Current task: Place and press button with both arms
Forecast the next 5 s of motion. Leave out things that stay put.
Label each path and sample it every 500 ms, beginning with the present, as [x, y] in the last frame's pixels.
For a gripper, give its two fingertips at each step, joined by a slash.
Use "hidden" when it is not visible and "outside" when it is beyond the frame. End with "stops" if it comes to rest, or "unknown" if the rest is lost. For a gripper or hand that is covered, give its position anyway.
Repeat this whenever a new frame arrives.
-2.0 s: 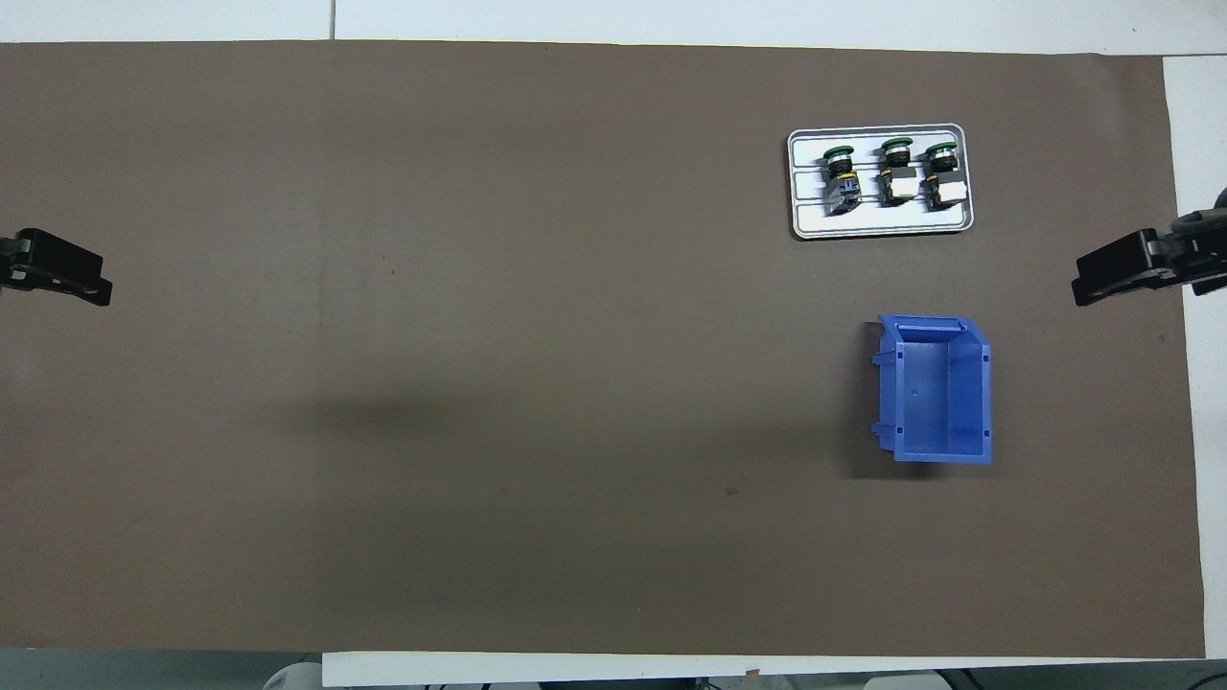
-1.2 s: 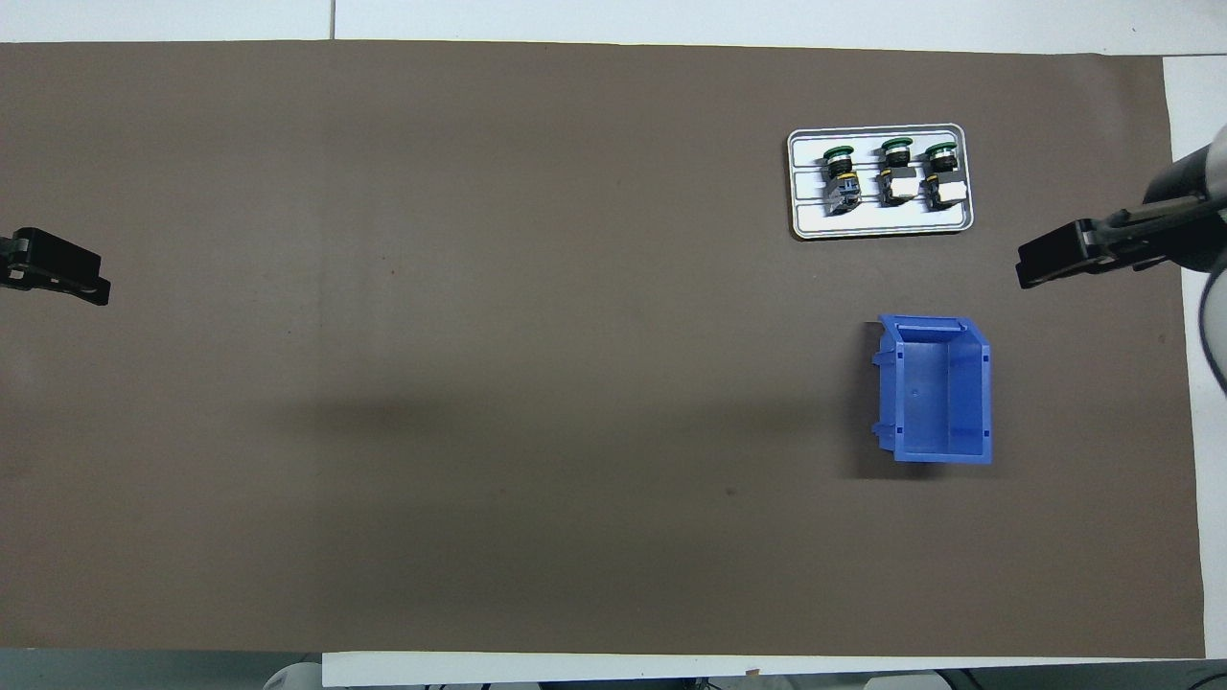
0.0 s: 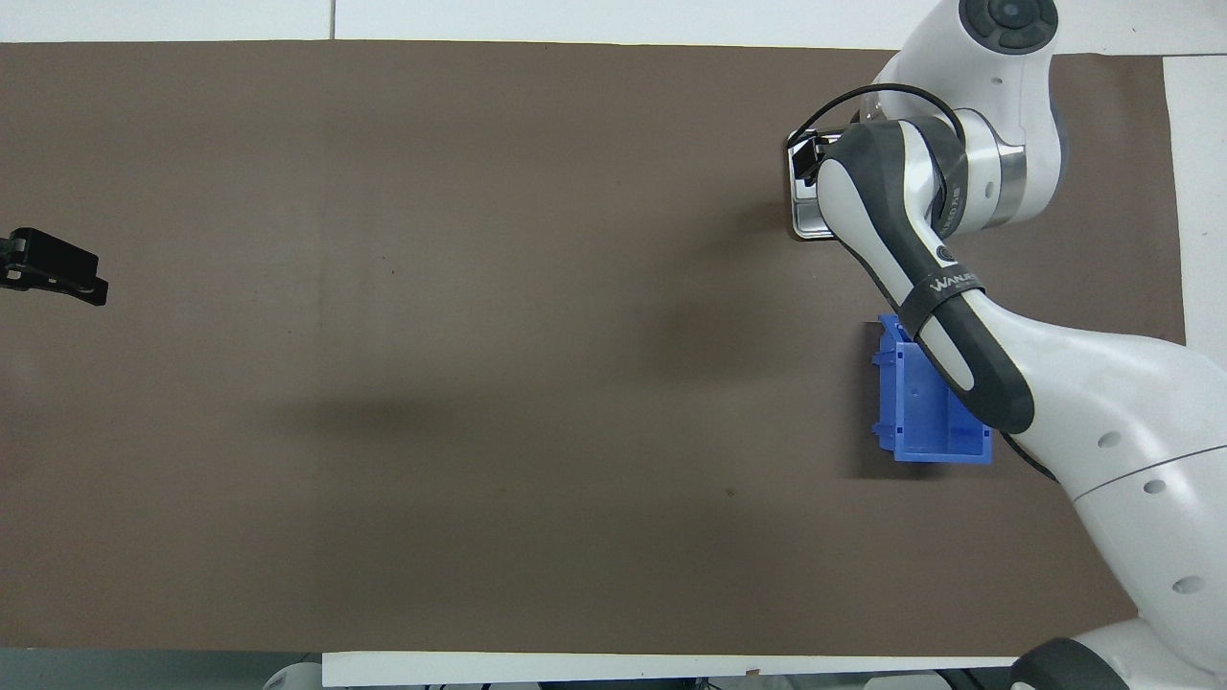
robot's right gripper: [878, 169]/[808, 179] [876, 161]/[809, 169] [865, 176]/[808, 183] [851, 187]/[822, 191] [854, 183]/[831, 186] [793, 228]/[764, 227] [674, 301]/[647, 290] [583, 348]/[566, 328] [573, 346]/[568, 322] [584, 359]/[581, 336] [592, 363]/[580, 300]

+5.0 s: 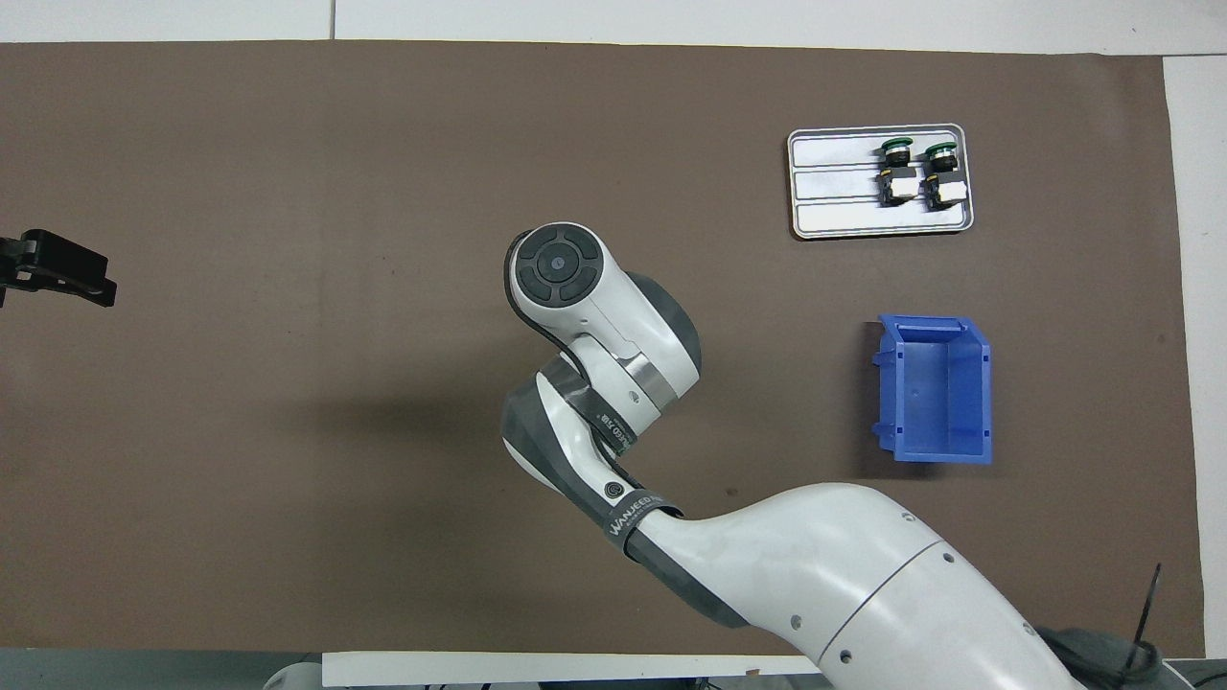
robot's left gripper: [100, 293]/outside [99, 292]/outside [126, 279]/[20, 295] [220, 291]/[120, 319] [307, 285]/[220, 330] [400, 275]/[340, 335] [508, 279]/[481, 351] [565, 286]/[557, 357] [597, 302]/[595, 370] [600, 299]/[598, 366] [605, 308]/[603, 362]
robot's right gripper: [591, 365]/[580, 304] [691, 294]/[667, 214] [919, 266]/[858, 192] [1202, 273]/[1092, 232] [1211, 268]/[1100, 271] [1211, 279]/[1099, 284] stops

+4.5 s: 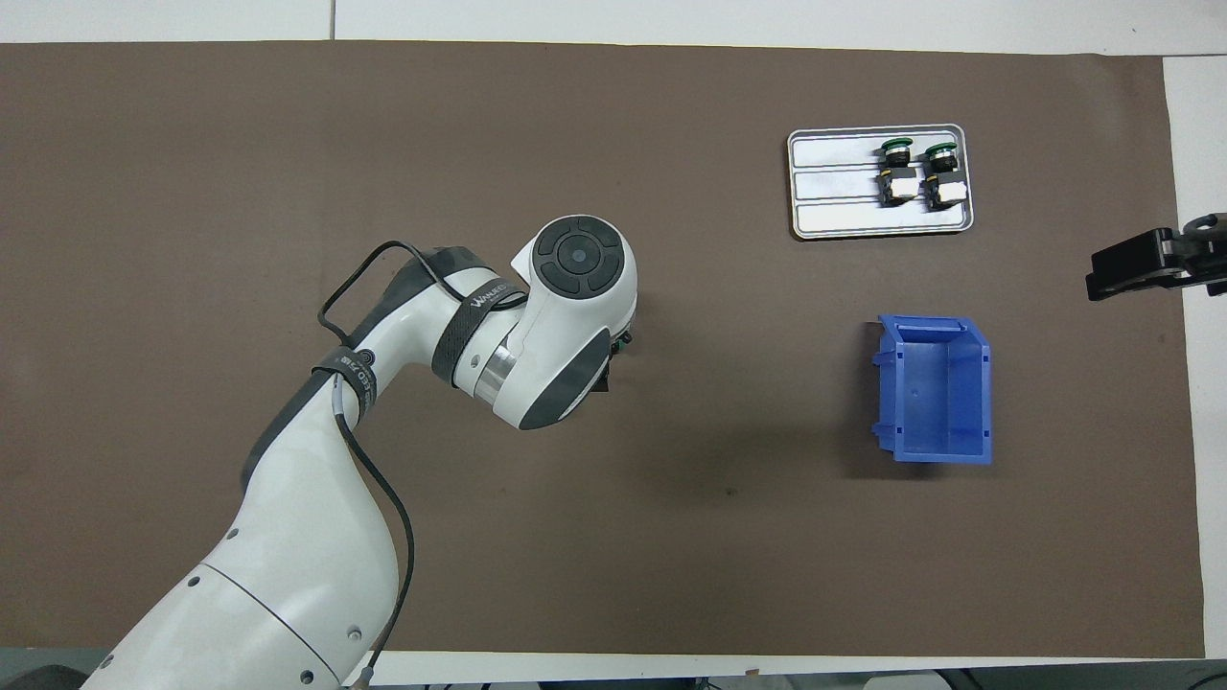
green push button: hidden hidden hidden hidden hidden [562, 318] [571, 312] [570, 302] [565, 293] [560, 304] [556, 304]
robot's left gripper: [600, 299]/[598, 366] [605, 308]/[603, 362] [605, 324]/[605, 347] [603, 315]/[603, 338] [575, 288]/[574, 314] [564, 305]/[560, 330] [576, 292]/[573, 318] [578, 287]/[575, 314] [567, 274]/[565, 301] [557, 289]/[557, 316] [556, 282]/[558, 309]

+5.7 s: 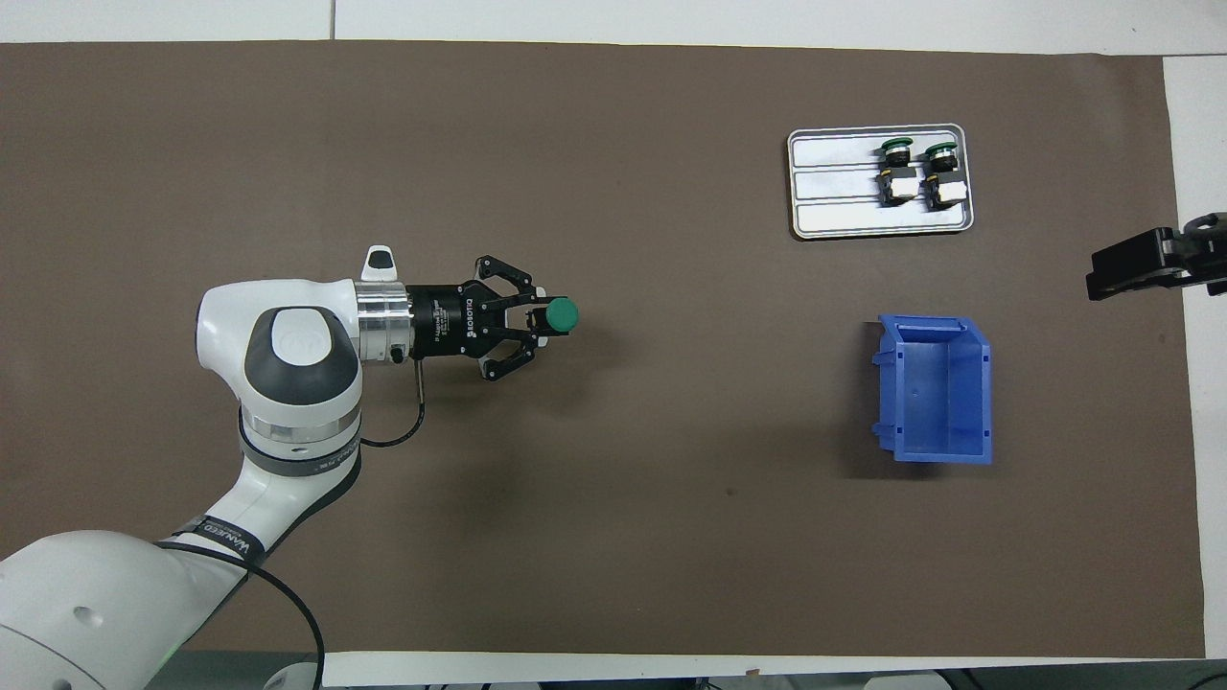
green push button: [558, 314] [570, 326] [582, 330] [585, 322] [587, 323] [591, 326] [592, 328] [592, 328] [594, 328] [588, 330] [581, 333]
robot's left gripper: [561, 299]/[562, 325] [579, 313]/[579, 339] [587, 313]/[588, 339] [588, 306]/[589, 332] [591, 306]/[592, 331] [595, 309]/[596, 334] [596, 310]/[597, 335] [596, 310]/[597, 335] [597, 310]/[598, 335] [595, 305]/[597, 341] [583, 287]/[588, 356]

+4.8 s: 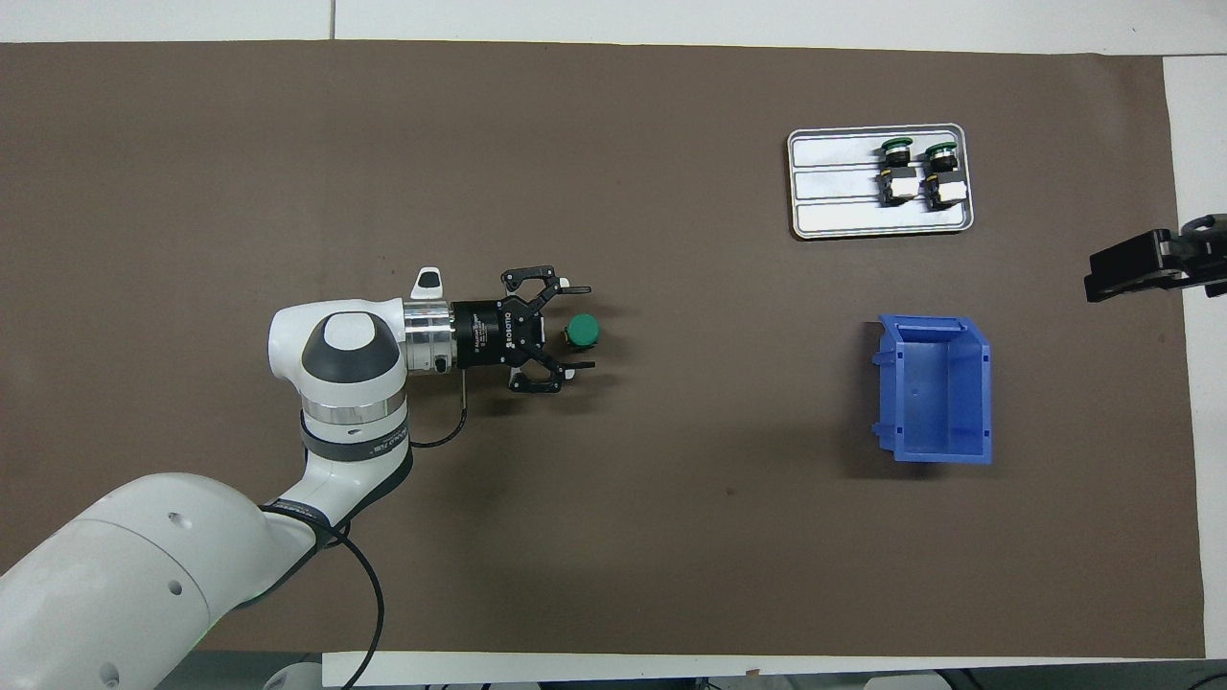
robot's left gripper: [586, 290]/[590, 356] [580, 283]/[584, 354] [545, 286]/[540, 359] [556, 303]/[533, 371] [544, 298]/[507, 359] [542, 304]/[513, 330] [560, 338]/[559, 338] [575, 324]/[574, 325] stops
robot's right gripper: [1208, 283]/[1097, 288] [1200, 281]/[1090, 290] [1018, 284]/[914, 297] [711, 316]/[613, 322] [713, 293]/[619, 298] [853, 239]/[759, 243] [942, 237]/[848, 243] [956, 240]/[862, 243] [958, 241]/[864, 244] stops

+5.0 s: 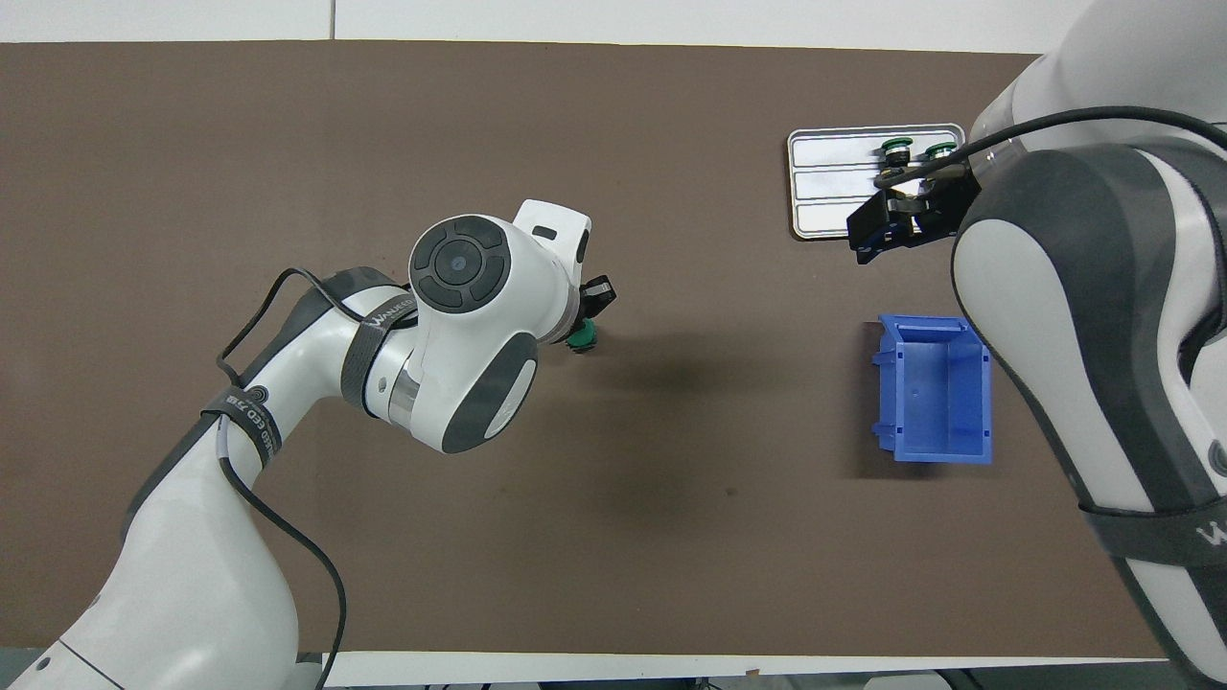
green push button: [579, 333] [579, 333] [579, 333] hidden hidden hidden hidden hidden [930, 328] [967, 352] [958, 363]
robot's left gripper: [576, 318]/[575, 319] [547, 292]/[517, 310] [437, 260]/[367, 298] [289, 267]/[208, 297] [159, 311]/[62, 333] [103, 317]/outside [77, 322]/outside stops
robot's right gripper: [958, 250]/[864, 253] [958, 251]/[864, 254] [824, 263]/[733, 274] [589, 317]/[507, 321] [590, 297]/[517, 303] [606, 322]/[538, 334] [600, 331]/[556, 340] [611, 319]/[580, 325] [854, 310]/[822, 320] [990, 359]/[961, 370] [965, 366]/[937, 377]

